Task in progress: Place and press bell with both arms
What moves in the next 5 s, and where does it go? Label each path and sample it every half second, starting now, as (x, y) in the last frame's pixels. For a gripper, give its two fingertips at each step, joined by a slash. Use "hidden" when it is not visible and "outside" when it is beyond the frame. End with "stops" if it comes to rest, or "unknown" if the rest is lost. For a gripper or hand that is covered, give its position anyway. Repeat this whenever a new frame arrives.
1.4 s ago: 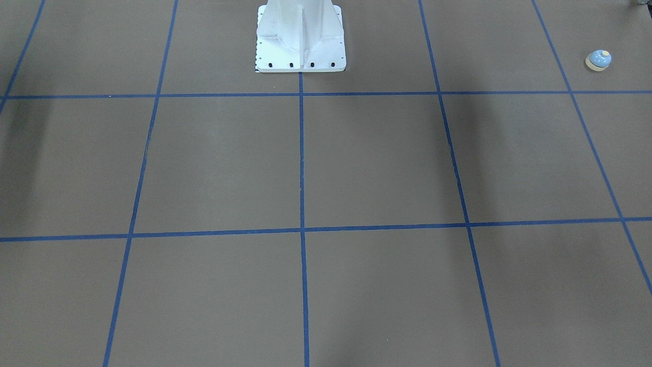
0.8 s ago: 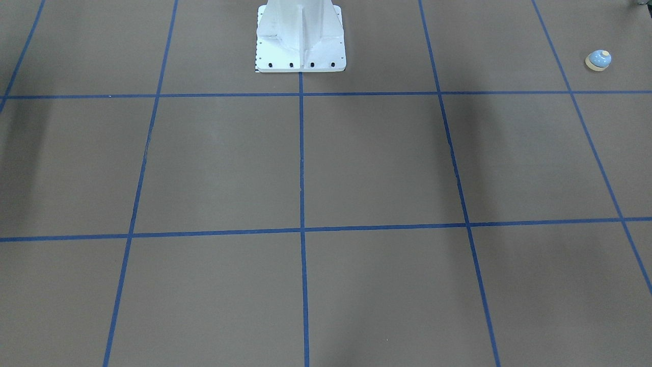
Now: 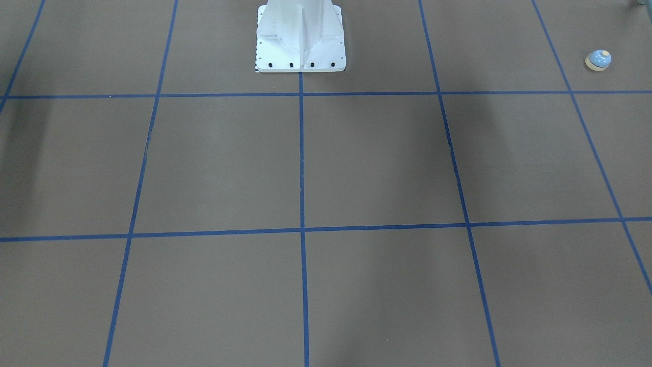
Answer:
robot's left gripper: outside outside outside/(628, 65) (618, 24)/(596, 60) (605, 14)/(602, 49) (593, 38)/(599, 66) (594, 40)/(603, 65) (597, 45)/(606, 69) stops

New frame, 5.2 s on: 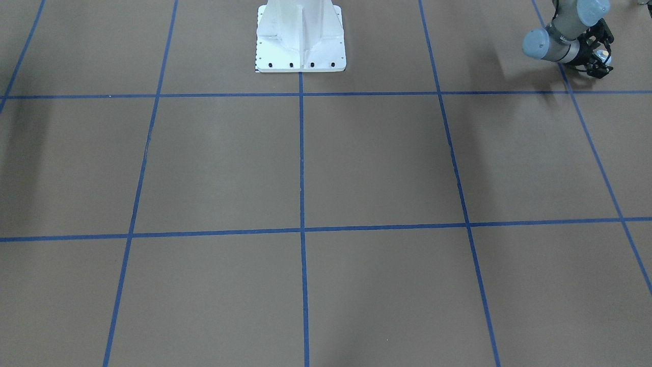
light blue bell: (598, 61) (599, 60) (600, 59) hidden hidden hidden hidden (530, 221) (449, 228) (368, 235) (316, 234)
robot's left gripper: (598, 49)/(609, 71) (597, 49)/(607, 69) (610, 47)/(617, 62) outside outside outside outside/(647, 196) (548, 223)/(519, 232) (415, 249)/(384, 247) (353, 248)/(325, 242) (324, 244)/(298, 237)

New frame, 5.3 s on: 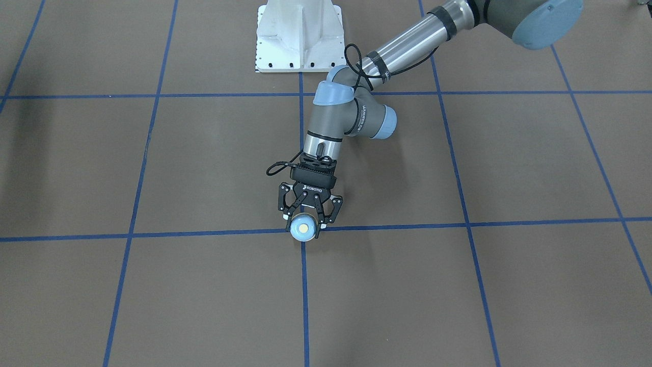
robot's left gripper: (314, 237)/(288, 231) (310, 229)/(279, 220) (317, 241)/(278, 230) (385, 285)/(343, 277) (506, 284)/(463, 275) (586, 243)/(543, 235) (608, 212)/(565, 205) (624, 204)/(581, 197) (629, 201)/(585, 194) stops
robot's right gripper: outside outside outside outside (109, 213)/(60, 220) (238, 211)/(199, 211) (279, 208)/(276, 208) (297, 214)/(297, 214) stops

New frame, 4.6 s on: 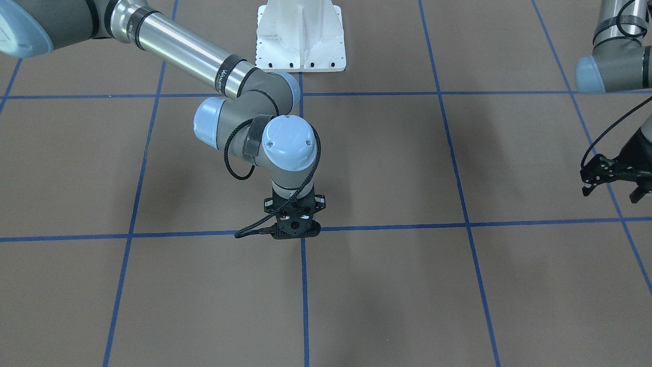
robot's left gripper: (629, 201)/(585, 194) (629, 200)/(585, 194) (633, 200)/(589, 193) outside/(623, 179) outside outside outside outside outside stops
robot's right gripper: (294, 217)/(294, 217) (293, 217)/(293, 217) (292, 221)/(286, 221) (234, 213)/(195, 217) (107, 206)/(58, 216) outside outside outside outside stops

